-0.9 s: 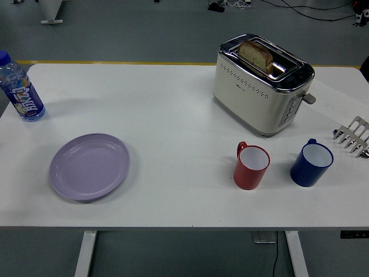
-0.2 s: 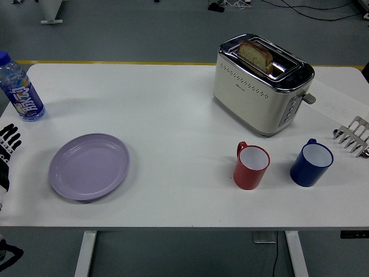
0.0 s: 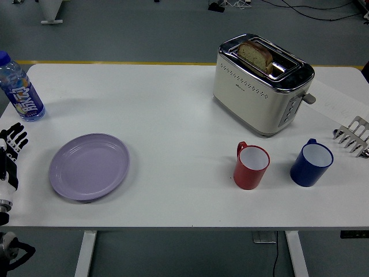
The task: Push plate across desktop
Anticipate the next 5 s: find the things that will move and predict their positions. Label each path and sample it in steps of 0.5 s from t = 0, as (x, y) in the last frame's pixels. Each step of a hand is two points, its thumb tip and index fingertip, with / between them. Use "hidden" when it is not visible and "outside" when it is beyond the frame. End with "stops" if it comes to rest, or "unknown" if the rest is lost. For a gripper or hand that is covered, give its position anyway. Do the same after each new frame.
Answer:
purple plate: (89, 167) (89, 167) (89, 167) (96, 166) (112, 165) (133, 170) (156, 176) (174, 180) (180, 181) stops
black and white robot hand: (2, 142)/(19, 123) (17, 147)/(31, 129) (29, 149)/(41, 131) (40, 148)/(52, 130) (60, 148)/(73, 129) (82, 151)/(97, 133) (104, 151)/(120, 133) (123, 147)/(141, 129) (121, 143)/(141, 125) (83, 123)/(104, 107) (16, 114)/(40, 103)

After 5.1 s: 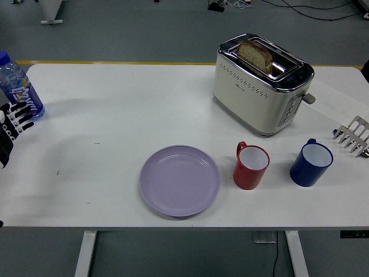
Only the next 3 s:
black and white robot hand: (1, 113)/(25, 103) (0, 114)/(7, 104) (0, 115)/(5, 107) (0, 117)/(1, 110) outside outside outside

